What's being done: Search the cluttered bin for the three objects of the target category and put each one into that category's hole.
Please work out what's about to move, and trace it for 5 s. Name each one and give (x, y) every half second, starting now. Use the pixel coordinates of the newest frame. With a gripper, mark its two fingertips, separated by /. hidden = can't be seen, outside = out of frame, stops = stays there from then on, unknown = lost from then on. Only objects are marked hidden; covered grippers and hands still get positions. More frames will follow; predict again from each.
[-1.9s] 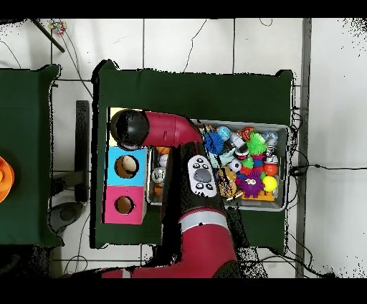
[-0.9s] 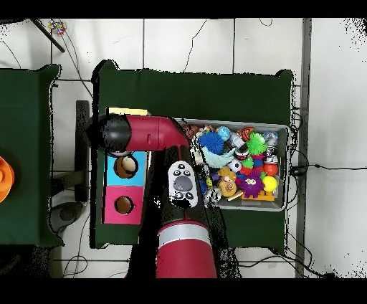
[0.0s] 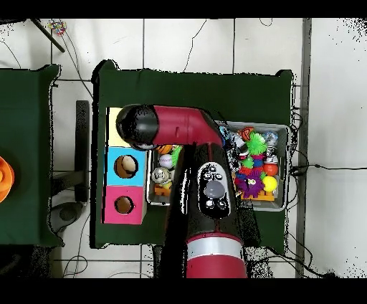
gripper: (150, 128)/(150, 128) (187, 111)/(187, 111) (203, 112)/(203, 112) (196, 120)/(207, 122) (198, 124)/(210, 126) (197, 130)/(208, 132) (192, 137)/(203, 139) (182, 139)/(193, 140) (177, 137)/(187, 138) stops

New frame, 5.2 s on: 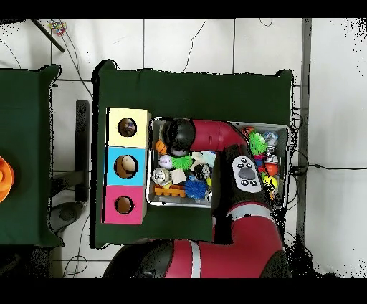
gripper: (177, 139)/(187, 140) (176, 141)/(186, 142) (175, 147)/(186, 148) (175, 142)/(185, 143) (174, 141)/(184, 142) (174, 142)/(184, 143) (174, 142)/(185, 143) (175, 142)/(182, 143) (178, 144)/(179, 144) stops

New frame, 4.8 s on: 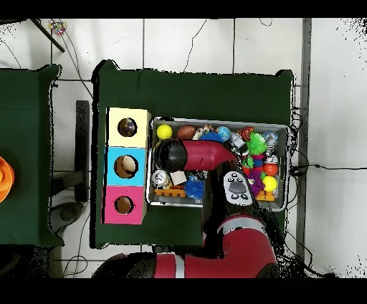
gripper: (178, 146)/(178, 146) (178, 146)/(178, 146) (178, 147)/(178, 147) (178, 149)/(178, 149) (183, 148)/(183, 148) (190, 142)/(190, 142) (200, 133)/(200, 133) (203, 125)/(203, 125) (202, 124)/(202, 124) (206, 120)/(206, 120) (211, 115)/(211, 115)

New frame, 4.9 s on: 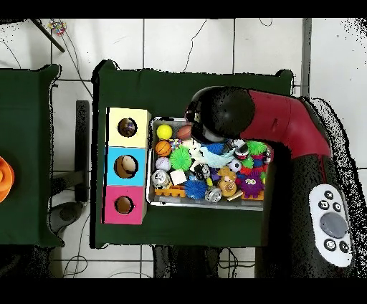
gripper: (210, 116)/(210, 116) (214, 111)/(214, 111) (211, 109)/(211, 109) (202, 110)/(215, 112) (194, 116)/(207, 117) (188, 122)/(200, 123) (185, 131)/(196, 132) (182, 140)/(193, 140) stops

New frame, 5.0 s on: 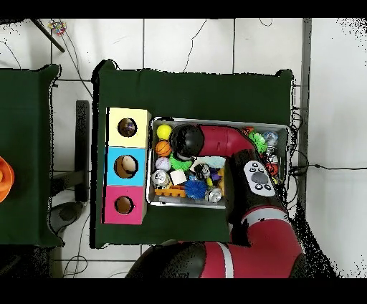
small multicolored toy: hidden hidden hidden hidden (175, 143) (176, 143) (177, 141) (178, 136) (181, 131) (181, 131) (184, 143)
gripper: (180, 140)/(190, 141) (178, 141)/(189, 142) (176, 143)/(186, 144) (173, 143)/(183, 144) (174, 144)/(181, 145) (177, 145)/(179, 145) (183, 142)/(185, 142) (189, 134)/(191, 134) (192, 126)/(194, 126) (194, 126)/(196, 126) (197, 137)/(199, 137)

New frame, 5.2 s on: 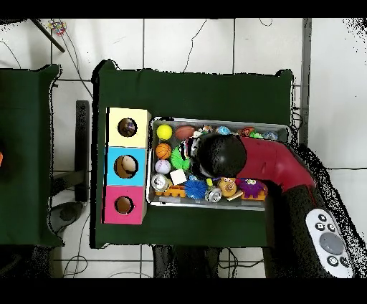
small multicolored toy: (187, 151) (202, 170) (209, 176) (211, 177) (210, 175) (214, 180) (216, 184) (212, 183) (206, 180) (198, 183) (200, 184)
cream cloth: (200, 146) (200, 150) (202, 153) stops
gripper: (202, 147)/(204, 148) (216, 165)/(218, 166) (217, 171)/(218, 172) (216, 174)/(218, 174) (216, 173)/(223, 174) (220, 169)/(230, 171) (219, 169)/(230, 171) (213, 169)/(224, 172) (203, 177)/(214, 179) (200, 187)/(211, 188) (210, 188)/(220, 189)

